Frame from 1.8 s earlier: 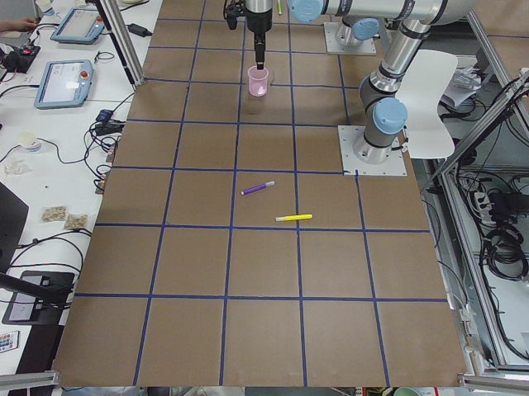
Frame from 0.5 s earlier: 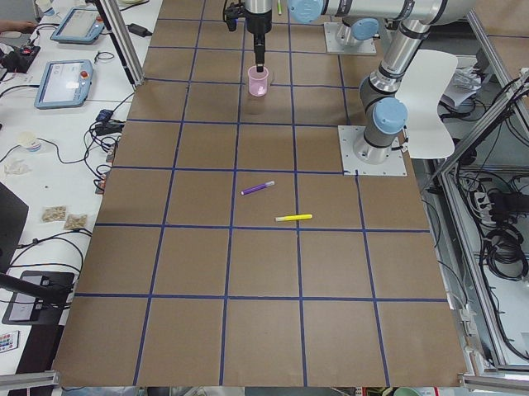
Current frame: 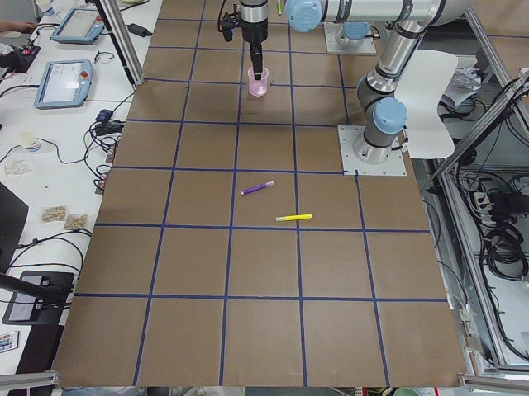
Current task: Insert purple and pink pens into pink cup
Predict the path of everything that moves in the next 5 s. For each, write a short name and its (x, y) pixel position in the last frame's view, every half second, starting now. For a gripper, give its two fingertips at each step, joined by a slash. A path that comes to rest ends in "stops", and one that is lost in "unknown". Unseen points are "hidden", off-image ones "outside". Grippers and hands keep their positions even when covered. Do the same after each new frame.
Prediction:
purple pen: (258, 188) (258, 188) (258, 188) (258, 188) (258, 188) (258, 188) (258, 188) (258, 188) (258, 188) (258, 186) (254, 178)
robot's left gripper: (258, 81)/(256, 65) (249, 108)/(244, 90) (249, 151)/(238, 133) (252, 176)/(240, 159) (252, 188)/(240, 171) (252, 194)/(241, 177) (250, 199)/(239, 183) (248, 199)/(239, 186) (248, 197)/(242, 188) (249, 193)/(246, 189) (244, 187)/(242, 184)
robot's right gripper: outside outside outside outside outside (268, 10)/(255, 8) (266, 12)/(256, 11) (264, 13)/(260, 12) (264, 12)/(260, 11) (261, 2)/(257, 2) outside

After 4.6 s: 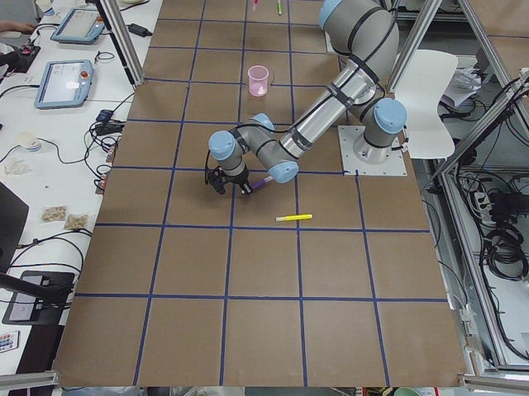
purple pen: (258, 185) (252, 175) (246, 165) (243, 161) (243, 161) (238, 152) (233, 142) (229, 129) (233, 101) (237, 73) (241, 59)
pink pen: (255, 2) (257, 12) (259, 23) (260, 37) (262, 54) hidden hidden hidden hidden hidden (258, 77)
robot's left gripper: (249, 192)/(247, 189) (240, 182)/(238, 179) (233, 169)/(231, 165) (232, 168)/(231, 164) (232, 168)/(230, 164) (232, 168)/(230, 164) (229, 164)/(227, 161) (213, 128)/(212, 124) (209, 81)/(208, 78) (223, 58)/(223, 55) (234, 61)/(234, 58)
robot's right gripper: outside outside (262, 9)/(257, 8) (269, 33)/(264, 31) (269, 46)/(264, 45) (263, 62)/(257, 61) (263, 58)/(246, 53) (258, 24)/(242, 17) outside outside outside

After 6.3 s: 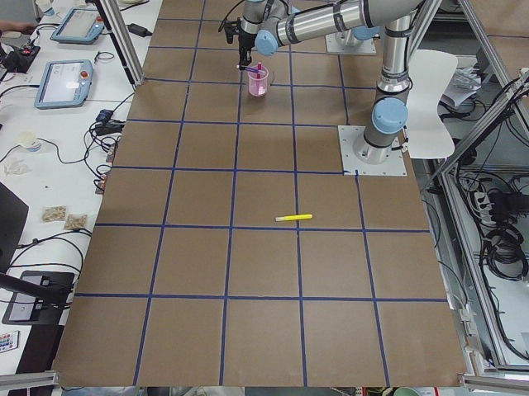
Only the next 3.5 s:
robot's left gripper: (242, 71)/(241, 69) (243, 74)/(242, 71) (245, 74)/(243, 67) (244, 71)/(242, 60) (233, 75)/(230, 60) (234, 84)/(234, 69) (248, 77)/(250, 61) (251, 77)/(252, 60)

